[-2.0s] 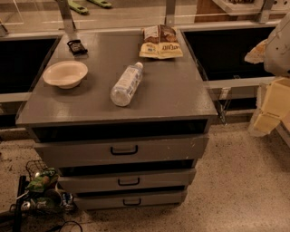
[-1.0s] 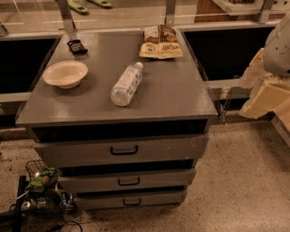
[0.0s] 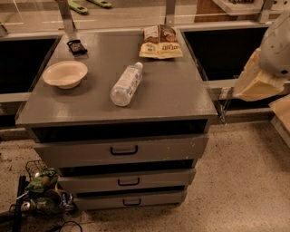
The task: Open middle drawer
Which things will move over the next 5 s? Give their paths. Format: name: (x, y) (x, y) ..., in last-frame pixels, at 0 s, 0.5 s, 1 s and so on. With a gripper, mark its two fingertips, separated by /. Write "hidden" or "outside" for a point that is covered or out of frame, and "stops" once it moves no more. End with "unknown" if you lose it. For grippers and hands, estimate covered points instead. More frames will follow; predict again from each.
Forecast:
robot gripper: (234, 91)/(234, 96) (224, 111)/(224, 116) (216, 130)/(216, 135) (213, 151)/(213, 156) (203, 160)/(202, 165) (189, 164)/(188, 169) (174, 169)/(174, 173) (163, 168)/(162, 172) (162, 171)/(161, 175) (160, 173)/(159, 177) (159, 173)/(158, 177)

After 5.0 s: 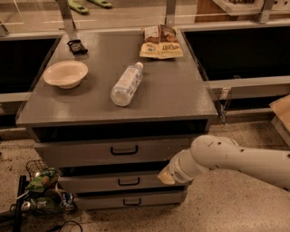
robot gripper: (159, 173)/(158, 177) (159, 173)/(157, 177) (159, 173)/(157, 177) (163, 167)/(154, 185) (167, 163)/(151, 192) (169, 161)/(150, 197) (170, 162)/(151, 197) (174, 164)/(155, 199) (176, 165)/(155, 200) (174, 163)/(154, 198) (173, 164)/(153, 199)

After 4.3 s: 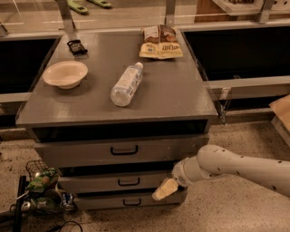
robot gripper: (174, 163)/(154, 198) (174, 164)/(153, 199) (173, 165)/(153, 200) (172, 167)/(152, 201) (171, 166)/(151, 201) (169, 163)/(149, 198) (167, 163)/(147, 195) (166, 164)/(147, 197) (166, 165)/(146, 198) (167, 167)/(147, 201) (168, 169)/(149, 204)

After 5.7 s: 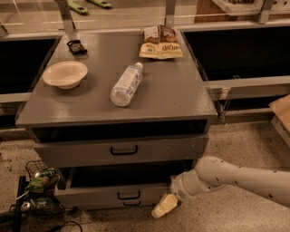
gray drawer with black handle: (127, 186) (128, 188) (128, 191) (128, 191) (128, 191) (128, 191) (128, 191) (128, 191) (128, 193) (128, 195) (128, 199)
robot gripper: (171, 177)/(154, 215) (174, 181)/(158, 222) (177, 186)/(162, 229) (176, 180)/(160, 223) (174, 179)/(157, 221) (170, 182)/(153, 221) (168, 184)/(151, 222) (168, 186)/(151, 228) (169, 190)/(153, 230) (169, 193)/(156, 230) (171, 202)/(163, 230)

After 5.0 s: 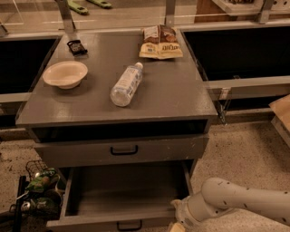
gray drawer with black handle: (128, 199) (128, 203) (128, 206) (128, 206) (128, 206) (128, 206) (128, 206) (128, 206) (128, 206) (129, 208) (129, 211)
robot gripper: (171, 202)/(163, 230) (176, 210)/(169, 230) (179, 217)/(174, 230) (177, 210)/(172, 230) (177, 208)/(171, 230) (174, 210)/(167, 230) (173, 213)/(165, 230) (172, 216)/(165, 230) (171, 217)/(165, 230) (175, 222)/(170, 230) (177, 226)/(174, 230)

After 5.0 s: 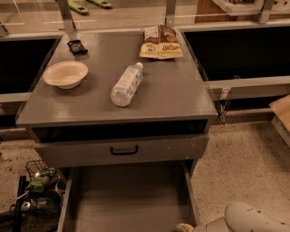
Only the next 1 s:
robot gripper: (177, 226)/(174, 230) (177, 229)/(175, 230) (179, 230)/(177, 230)

